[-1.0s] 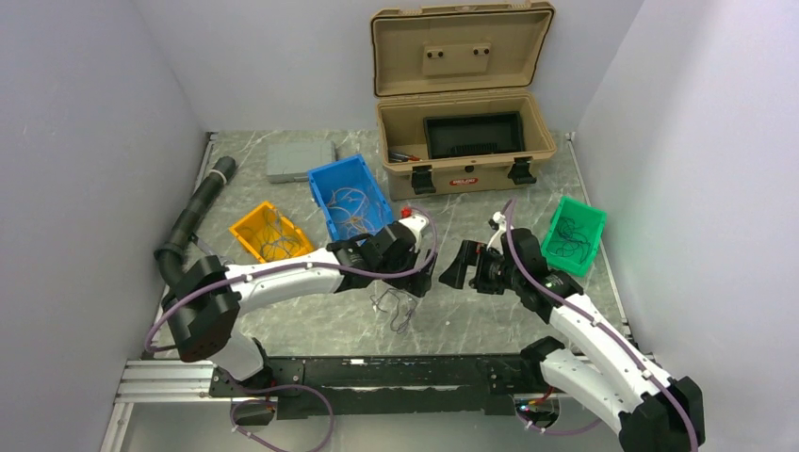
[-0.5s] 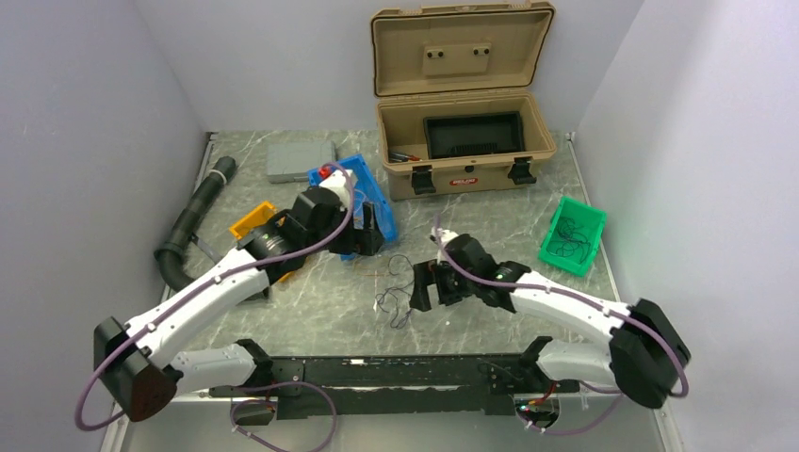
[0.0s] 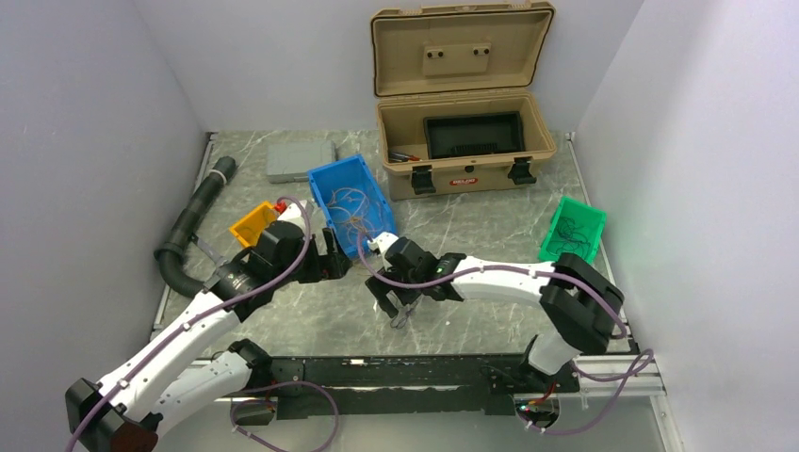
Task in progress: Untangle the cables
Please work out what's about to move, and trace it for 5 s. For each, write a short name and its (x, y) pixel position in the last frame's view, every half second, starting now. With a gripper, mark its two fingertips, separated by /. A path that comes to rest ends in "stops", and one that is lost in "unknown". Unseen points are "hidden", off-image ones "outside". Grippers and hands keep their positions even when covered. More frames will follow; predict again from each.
dark purple cable: (397, 296) (400, 288) (404, 276) (465, 240) (543, 211) (574, 217) (572, 235) stops
thin orange cable: (371, 273) (371, 273) (371, 273) (371, 273) (371, 273) (371, 273) (371, 273) (371, 273) (371, 273) (371, 273) (375, 250)
robot's left gripper: (317, 265)/(350, 262) (312, 267)/(345, 264) (311, 265)/(345, 262) (322, 268)/(354, 266) (332, 268)/(363, 268) (336, 271)/(367, 272) (337, 271)/(368, 272) (335, 271)/(363, 271) (350, 275)/(367, 275) (358, 261)/(358, 261) (363, 252)/(363, 252)
robot's right gripper: (383, 306)/(408, 282) (387, 303)/(403, 283) (401, 289)/(402, 289) (484, 224)/(484, 224) (586, 207)/(586, 208) (581, 215)/(582, 216) (584, 249)/(584, 250) (572, 199)/(596, 226) (547, 187)/(577, 212) (529, 188)/(559, 209) (525, 189)/(555, 208)

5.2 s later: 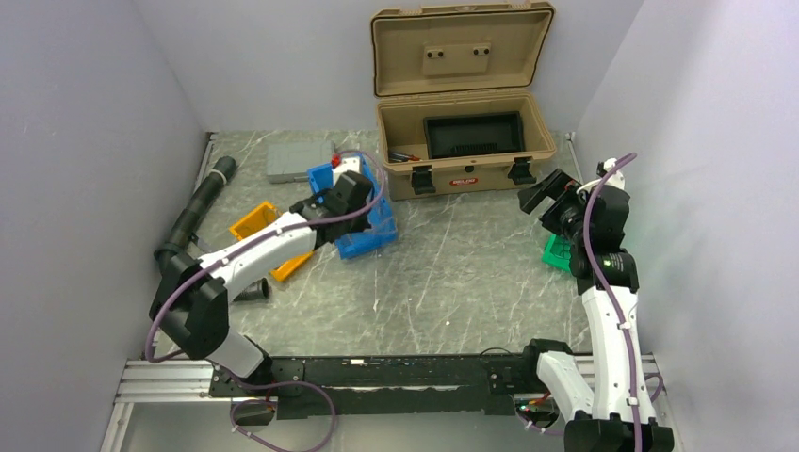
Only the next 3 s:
thin orange cable: (380, 228) (362, 224) (355, 219) stops
robot's left gripper: (360, 220)/(360, 220) (336, 209)/(348, 210) (300, 196)/(339, 197) (279, 259)/(315, 257) (267, 258)/(303, 253) (235, 239)/(272, 227) (227, 234)/(263, 221)
robot's right gripper: (522, 192)/(551, 211) (519, 193)/(548, 211) (497, 216)/(524, 228) (492, 237)/(520, 250) (504, 238)/(535, 250) (513, 219)/(546, 231) (514, 215)/(546, 225)

